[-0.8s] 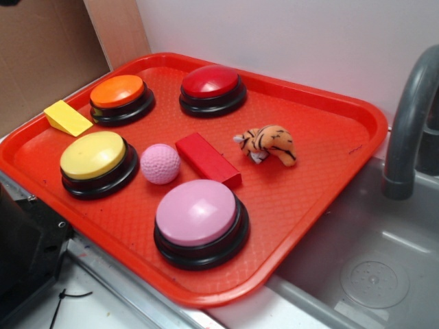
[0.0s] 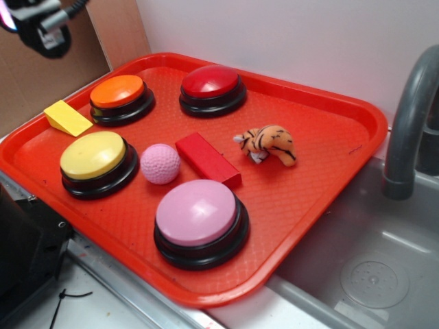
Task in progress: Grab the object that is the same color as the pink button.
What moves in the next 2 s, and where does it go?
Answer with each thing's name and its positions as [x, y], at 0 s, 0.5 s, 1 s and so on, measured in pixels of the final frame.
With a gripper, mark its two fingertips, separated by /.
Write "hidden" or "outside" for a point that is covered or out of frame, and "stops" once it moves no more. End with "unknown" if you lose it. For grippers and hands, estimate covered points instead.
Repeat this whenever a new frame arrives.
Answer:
robot's right gripper: [30, 33]/[63, 51] [109, 89]/[129, 121] [150, 120]/[158, 156] [166, 142]/[173, 178] [166, 156]/[172, 188]

